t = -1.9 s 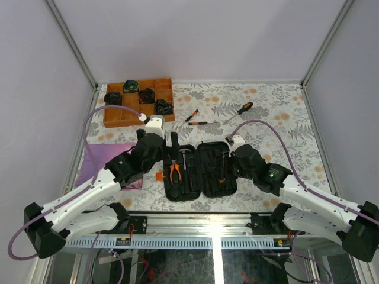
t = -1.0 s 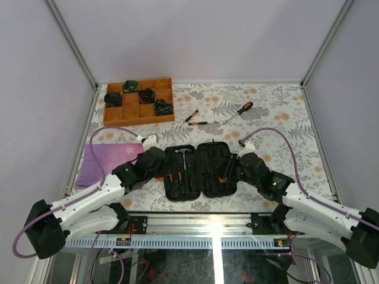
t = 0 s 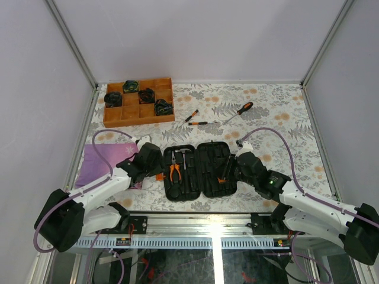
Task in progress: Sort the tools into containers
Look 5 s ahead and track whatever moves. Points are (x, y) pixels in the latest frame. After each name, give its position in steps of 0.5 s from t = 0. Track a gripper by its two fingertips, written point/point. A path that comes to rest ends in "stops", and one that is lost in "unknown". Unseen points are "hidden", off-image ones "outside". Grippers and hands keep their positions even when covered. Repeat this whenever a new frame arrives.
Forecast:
orange-handled screwdriver: (223, 170) (223, 171) (223, 172) (220, 174) (215, 175) (212, 176) (209, 177) stops
robot's left gripper: (156, 168)/(166, 165) (160, 161)/(165, 159) (163, 159)/(164, 159) (160, 164)/(161, 163) stops
robot's right gripper: (214, 171)/(218, 171) (213, 171)/(218, 172) (215, 171)/(219, 172) (210, 178)/(215, 178) (207, 181)/(211, 181) (204, 181)/(209, 181) (206, 182)/(212, 182) (209, 177)/(212, 177) (207, 176)/(210, 175) stops

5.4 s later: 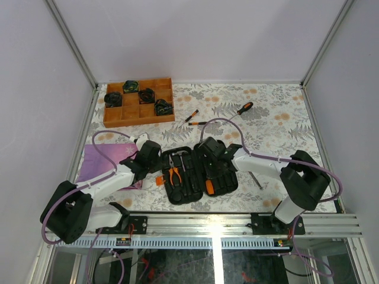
orange-handled screwdriver: (207, 176) (205, 176) (204, 175) (202, 175) (201, 176) (201, 176) (201, 177) (205, 179) (211, 183) stops
robot's left gripper: (162, 164)/(163, 163) (160, 165)/(161, 164) (159, 165)/(161, 164) (158, 163)/(160, 162) (158, 162)/(159, 162) (158, 162)/(159, 162) (157, 164)/(158, 163) (163, 165)/(164, 164) (169, 162)/(171, 162) (167, 155)/(170, 154) (176, 157)/(181, 157)
robot's right gripper: (206, 179)/(208, 178) (205, 180)/(206, 180) (204, 181)/(206, 181) (202, 182)/(203, 182) (201, 182)/(202, 182) (201, 182)/(202, 182) (199, 181)/(203, 179) (199, 183)/(208, 180) (205, 178)/(213, 176) (217, 172)/(227, 172) (228, 169)/(237, 170)

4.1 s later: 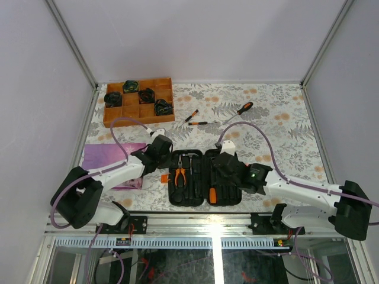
black tool case: (204, 177) (202, 177) (200, 177) (198, 176) (197, 176) (197, 176) (196, 176) (193, 177) stops
orange-handled screwdriver: (212, 184) (209, 184) (207, 183) (205, 183) (204, 183) (204, 182) (202, 183) (198, 185) stops
orange-handled pliers: (180, 173) (178, 172) (175, 172) (173, 171) (173, 171) (172, 170) (171, 170) (169, 169) stops
small claw hammer: (191, 175) (188, 175) (186, 174) (184, 173) (183, 173) (183, 172) (182, 172) (179, 173) stops
robot's left gripper: (170, 161)/(171, 161) (167, 152)/(171, 152) (179, 162)/(184, 161) (186, 172)/(191, 172) (190, 179)/(196, 180) (194, 186)/(198, 186) (197, 184)/(201, 184) (192, 184)/(196, 184) (188, 182)/(193, 182) (192, 184)/(196, 185) (194, 185)/(197, 186)
robot's right gripper: (209, 176)/(218, 174) (217, 172)/(227, 171) (230, 170)/(238, 171) (223, 178)/(229, 179) (228, 172)/(235, 172) (226, 170)/(231, 171) (222, 169)/(226, 169) (230, 167)/(234, 168) (221, 180)/(225, 181) (225, 174)/(229, 175) (225, 176)/(229, 176)

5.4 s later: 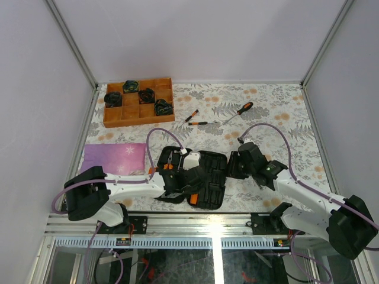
robot's right gripper: (223, 173)/(227, 173) (210, 166)/(213, 167) (202, 164)/(204, 165) (200, 164)/(201, 164) (200, 165)/(200, 165) (199, 164)/(199, 164) (200, 165)/(200, 165) (199, 165)/(199, 165) (199, 166)/(199, 166) (198, 164)/(198, 164) (198, 162)/(198, 162)

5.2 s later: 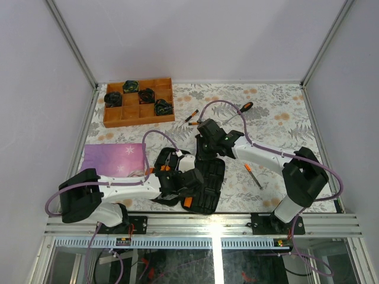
orange-handled screwdriver: (191, 189) (191, 189) (191, 189) (191, 189) (192, 187) (193, 187) (194, 186) (194, 186) (194, 185) (195, 185) (196, 182)
robot's left gripper: (189, 189)/(193, 190) (188, 189)/(195, 190) (190, 181)/(199, 182) (189, 187)/(193, 188) (191, 187)/(192, 187) (192, 186)/(193, 187) stops
robot's right gripper: (196, 158)/(197, 158) (201, 166)/(202, 165) (211, 169)/(217, 169) (213, 173)/(218, 173) (213, 174)/(219, 174) (212, 175)/(217, 175) (207, 167)/(208, 167) (199, 162)/(199, 162) stops

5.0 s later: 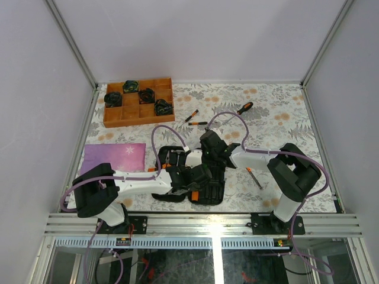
robot's left gripper: (194, 185)/(196, 185) (194, 184)/(197, 185) (191, 175)/(198, 175) (169, 164)/(179, 162) (167, 166)/(177, 165) (163, 164)/(173, 162) (155, 150)/(165, 148) (150, 152)/(161, 150) stops
robot's right gripper: (198, 163)/(198, 163) (198, 162)/(198, 162) (211, 150)/(215, 150) (223, 171)/(228, 171) (225, 168)/(225, 168) (221, 146)/(225, 146) (243, 121)/(249, 122) (241, 105)/(253, 112) (239, 103)/(250, 109) (239, 108)/(246, 111) (243, 112)/(246, 113)

